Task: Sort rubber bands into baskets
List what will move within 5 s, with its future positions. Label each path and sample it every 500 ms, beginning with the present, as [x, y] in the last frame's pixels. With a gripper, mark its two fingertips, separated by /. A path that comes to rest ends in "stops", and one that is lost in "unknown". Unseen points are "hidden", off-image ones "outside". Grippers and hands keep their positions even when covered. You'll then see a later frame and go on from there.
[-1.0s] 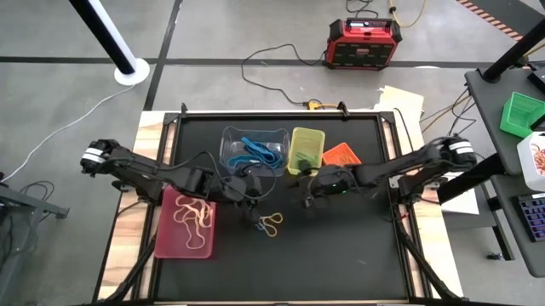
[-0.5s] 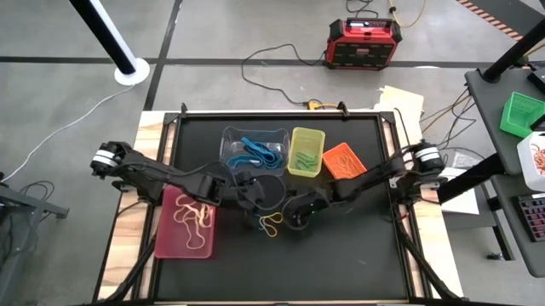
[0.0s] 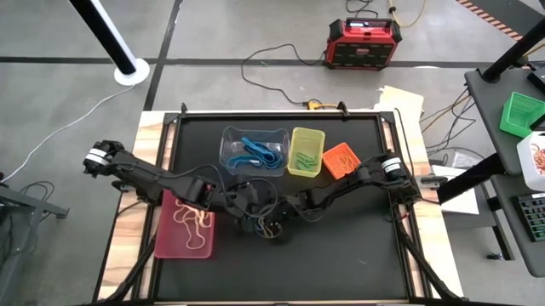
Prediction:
yellow rubber band: [268, 227] hidden hidden hidden hidden hidden hidden hidden hidden [346, 166] [346, 166]
blue rubber band: [259, 223] [259, 223] [259, 223] [259, 223] [259, 223] [259, 224] [258, 200] [255, 162] hidden [245, 156] [245, 156]
left gripper: [255, 224]/[259, 220] [254, 227]/[258, 215] [254, 228]/[258, 214] [255, 227]/[259, 218] [257, 226]/[260, 221] [258, 227]/[261, 223] [258, 201]/[259, 198] [255, 162]/[256, 156] [253, 162]/[253, 143] [221, 176]/[222, 164] [212, 176]/[214, 167]
right gripper: [267, 231]/[263, 220] [301, 207]/[299, 202] [326, 189]/[325, 186] [332, 182]/[331, 179] [338, 175]/[337, 171] [339, 173]/[338, 170] [338, 176]/[337, 166] [337, 179]/[334, 160] [327, 177]/[328, 159] [339, 184]/[338, 169] [354, 181]/[353, 165]

